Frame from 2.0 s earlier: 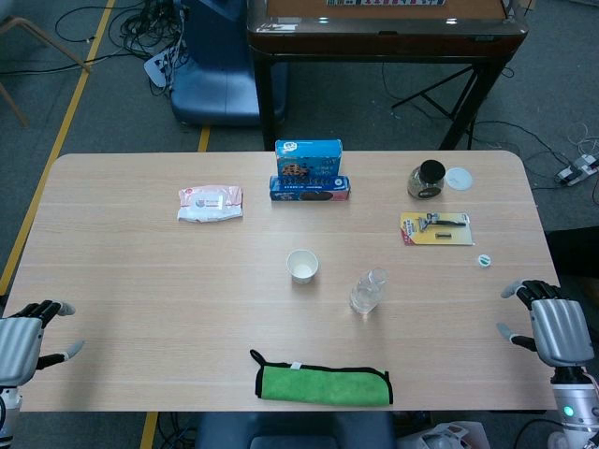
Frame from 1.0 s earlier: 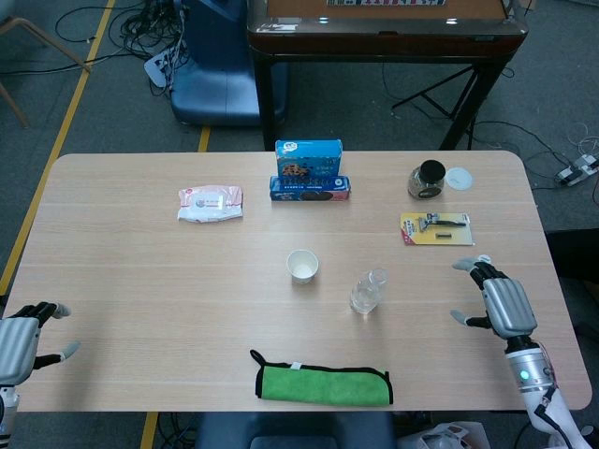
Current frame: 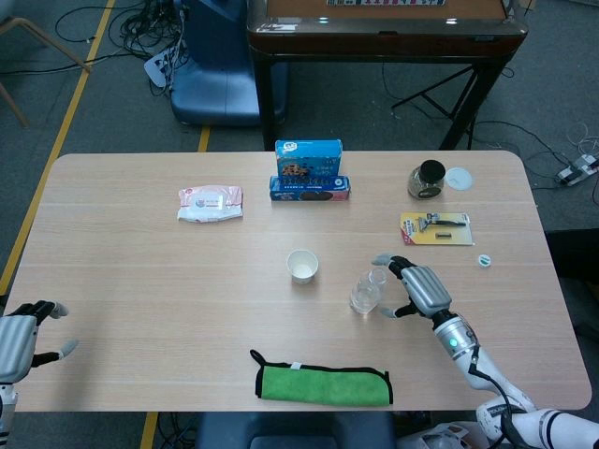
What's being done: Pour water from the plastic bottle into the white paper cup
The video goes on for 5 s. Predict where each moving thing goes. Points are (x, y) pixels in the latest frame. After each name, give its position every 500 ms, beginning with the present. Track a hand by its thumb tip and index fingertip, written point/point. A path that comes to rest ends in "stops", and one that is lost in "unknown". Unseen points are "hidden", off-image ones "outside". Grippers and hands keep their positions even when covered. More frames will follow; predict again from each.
clear plastic bottle: (368, 291) (365, 292) (358, 296) (355, 298) (354, 299) (356, 296) (364, 283) (375, 262) (376, 247) (365, 239) (357, 237)
left robot hand: (77, 340)/(67, 313) (73, 340)/(63, 312) (69, 339)/(59, 312) (69, 340)/(58, 316) (68, 339)/(55, 322) (68, 339)/(55, 323) (69, 340)/(56, 323) (69, 340)/(56, 323) (67, 339)/(54, 322) (65, 337)/(51, 320) (64, 337)/(50, 319)
right robot hand: (381, 310)/(373, 262) (368, 312)/(357, 266) (360, 314)/(346, 268) (356, 316)/(344, 279) (353, 317)/(344, 283) (353, 313)/(346, 280) (360, 300)/(354, 267) (373, 280)/(367, 245) (380, 262)/(370, 229) (375, 253)/(361, 224) (369, 251)/(350, 223)

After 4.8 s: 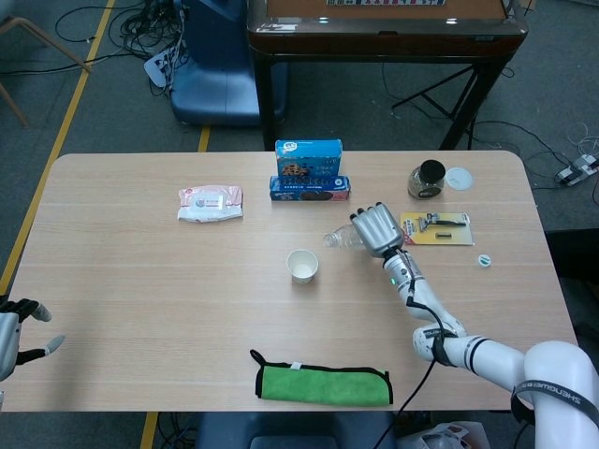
clear plastic bottle: (358, 238) (355, 236) (354, 234) (357, 232) (356, 230) (353, 227) (351, 225) (352, 227) (347, 237) (348, 242) (368, 244)
left robot hand: (64, 337)/(50, 319) (64, 336)/(50, 319) (64, 336)/(50, 319) (65, 336)/(49, 321) (65, 337)/(48, 324) (65, 337)/(48, 326) (64, 337)/(48, 326) (64, 338)/(48, 326) (64, 338)/(49, 327) (68, 340)/(52, 329) (71, 342)/(56, 330)
right robot hand: (371, 251)/(353, 223) (365, 251)/(346, 224) (361, 251)/(341, 225) (359, 250)/(340, 225) (355, 249)/(337, 224) (349, 248)/(331, 224) (345, 247)/(328, 224) (347, 248)/(329, 225) (352, 254)/(332, 227) (358, 258)/(341, 227) (371, 261)/(362, 228)

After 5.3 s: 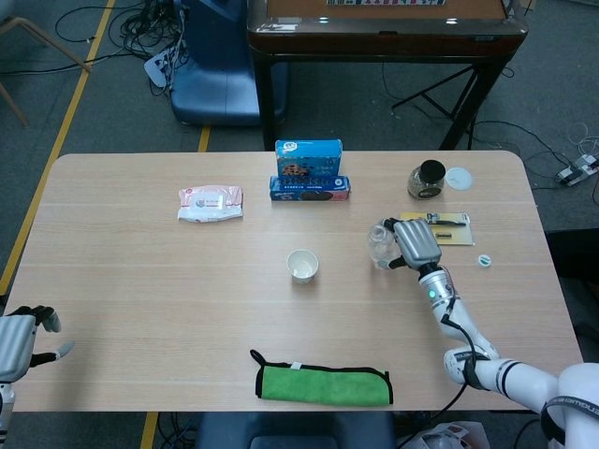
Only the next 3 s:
clear plastic bottle: (382, 246) (383, 249) (387, 253) stops
left robot hand: (73, 342)/(58, 331) (71, 341)/(56, 330) (71, 342)/(57, 330) (73, 342)/(58, 331) (75, 342)/(61, 330) (83, 342)/(73, 319) (92, 344)/(84, 315)
right robot hand: (379, 264)/(376, 229) (379, 267)/(380, 231) (384, 272)/(386, 233) (391, 277)/(390, 231) (404, 278)/(398, 227) (449, 300)/(443, 244) (486, 327)/(482, 268)

